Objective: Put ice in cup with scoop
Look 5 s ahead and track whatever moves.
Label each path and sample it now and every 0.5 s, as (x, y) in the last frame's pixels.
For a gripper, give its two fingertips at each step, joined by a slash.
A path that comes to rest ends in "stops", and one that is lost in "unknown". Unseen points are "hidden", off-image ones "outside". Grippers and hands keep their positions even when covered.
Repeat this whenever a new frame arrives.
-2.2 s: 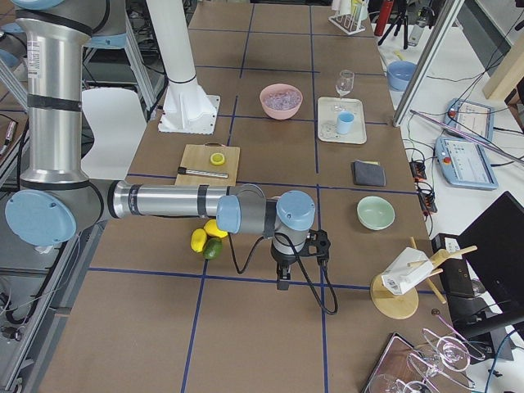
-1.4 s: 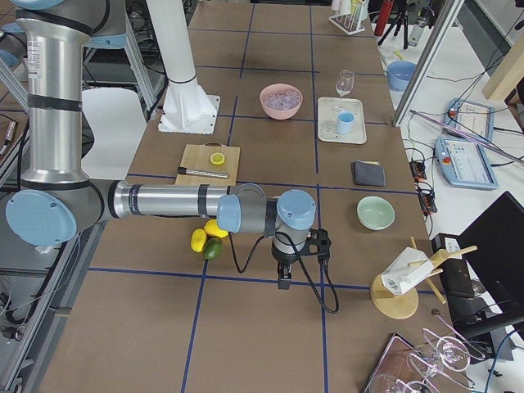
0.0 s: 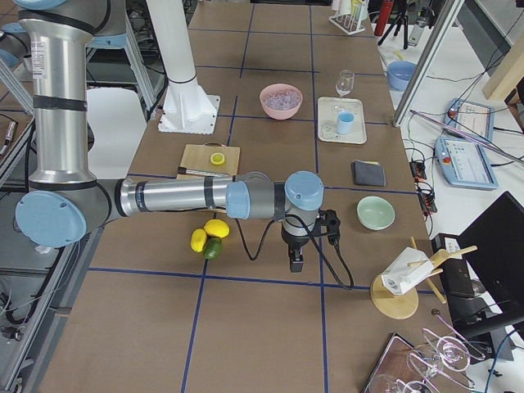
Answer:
robot's left gripper: outside outside (316, 5)/(304, 10) (314, 26)/(299, 29) (303, 55)/(287, 56) (292, 77)/(275, 77) (285, 89)/(268, 89) (284, 93)/(267, 94) stops
robot's right gripper: (291, 239)/(293, 267) (293, 229)/(297, 257) (292, 218)/(298, 244) (293, 215)/(299, 241) (293, 213)/(300, 239) (293, 211)/(300, 237) (293, 210)/(300, 235) (293, 209)/(300, 235) (292, 209)/(300, 234) (292, 195)/(297, 219) (274, 170)/(275, 192)

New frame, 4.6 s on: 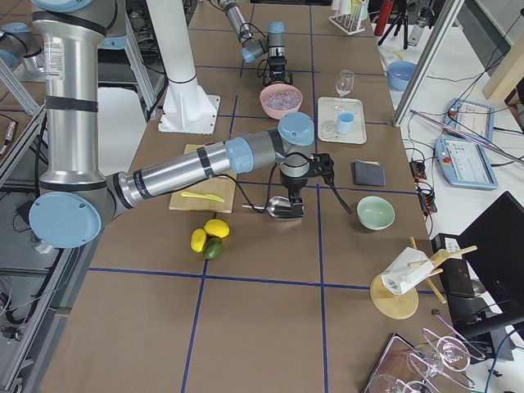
robot's right gripper: (290, 190)/(295, 214) (270, 171)/(271, 193) (253, 181)/(253, 202) (248, 192)/(250, 213) (245, 197)/(244, 216) (242, 200)/(243, 216) (241, 204)/(241, 215) (243, 206)/(243, 217) (246, 206)/(246, 216) (250, 203)/(250, 214) (250, 203)/(251, 213)

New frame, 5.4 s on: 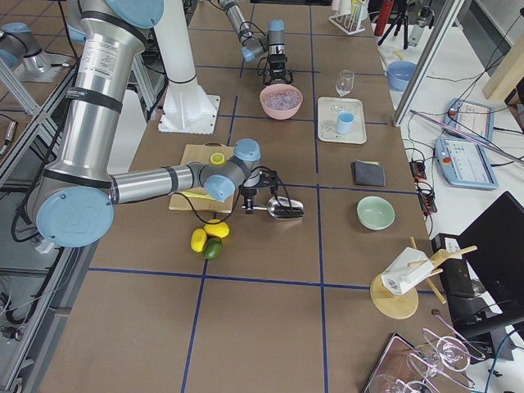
metal scoop: (279, 208) (280, 207) (281, 204) (283, 186) (285, 167) (287, 148) (287, 111) (276, 97) (272, 94) (270, 92) (267, 92)
robot's right gripper: (249, 203)/(250, 213) (249, 204)/(249, 213) (251, 206)/(251, 210) (255, 195)/(255, 200) (258, 185)/(261, 190) (261, 161)/(264, 164) (265, 120)/(268, 123) (256, 102)/(259, 105) (253, 98)/(257, 100) (253, 94)/(257, 95) (254, 90)/(257, 91)

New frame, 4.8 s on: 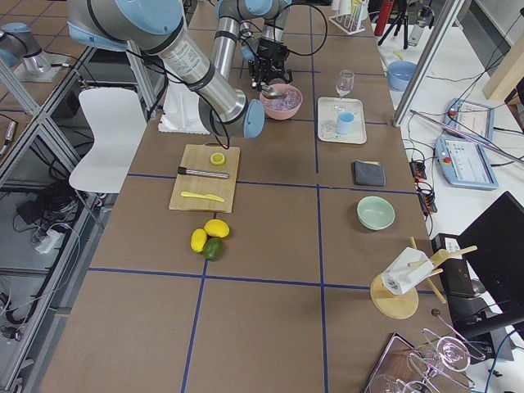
metal scoop: (269, 91) (265, 94) (263, 97) (264, 98) (265, 100) (269, 101) (274, 103) (277, 103) (277, 101) (280, 98) (289, 96)
robot's right gripper: (254, 90)/(258, 92) (251, 90)/(255, 92) (249, 92)/(252, 94) (247, 95)/(251, 96) (251, 98)/(255, 100) (257, 106)/(260, 107) (259, 113)/(262, 114) (257, 114)/(260, 116) (258, 116)/(262, 118) (258, 110)/(261, 112) (263, 104)/(267, 106)

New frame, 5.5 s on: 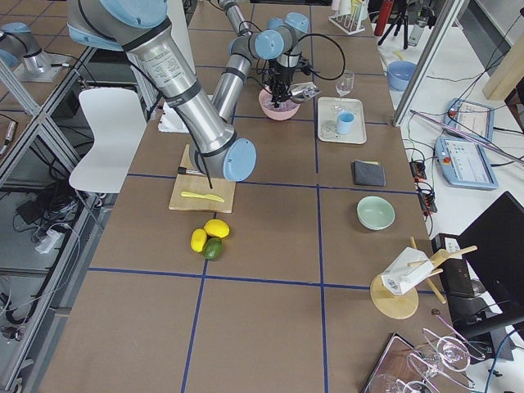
metal scoop: (298, 93) (309, 94) (320, 95) (326, 98) (328, 103) (331, 109) (329, 106) (328, 103) stops
robot's right gripper: (273, 104)/(275, 107) (283, 103)/(286, 106) (289, 101)/(291, 104) (298, 101)/(300, 104) (302, 108)/(304, 110) (305, 107)/(307, 110) (303, 99)/(305, 101) stops

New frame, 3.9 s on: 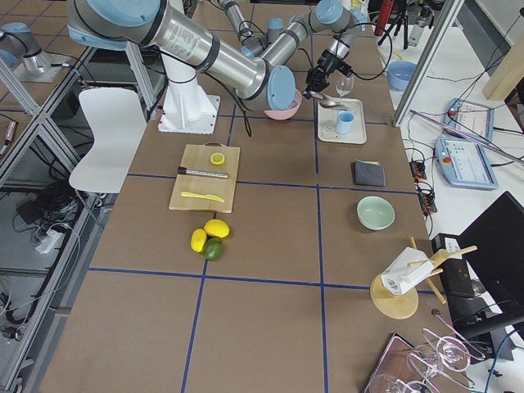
metal scoop: (327, 101) (327, 101) (328, 101) (328, 101) (328, 99) (327, 98) (320, 104) (312, 111) (308, 117) (307, 123) (306, 126)
robot's left gripper: (286, 91)/(269, 92) (286, 91)/(269, 92) (286, 91)/(269, 92) (286, 91)/(269, 92) (286, 91)/(269, 92) (286, 91)/(269, 92) (291, 87)/(274, 89) (306, 72)/(290, 76) (321, 51)/(306, 58) (332, 28)/(319, 36) (326, 1)/(318, 10)
robot's right gripper: (303, 97)/(305, 99) (303, 95)/(306, 97) (305, 97)/(308, 99) (306, 97)/(308, 99) (306, 96)/(308, 99) (304, 97)/(306, 99) (295, 104)/(297, 107) (282, 114)/(284, 117) (277, 120)/(279, 123) (276, 128)/(277, 131) (275, 131)/(277, 135)

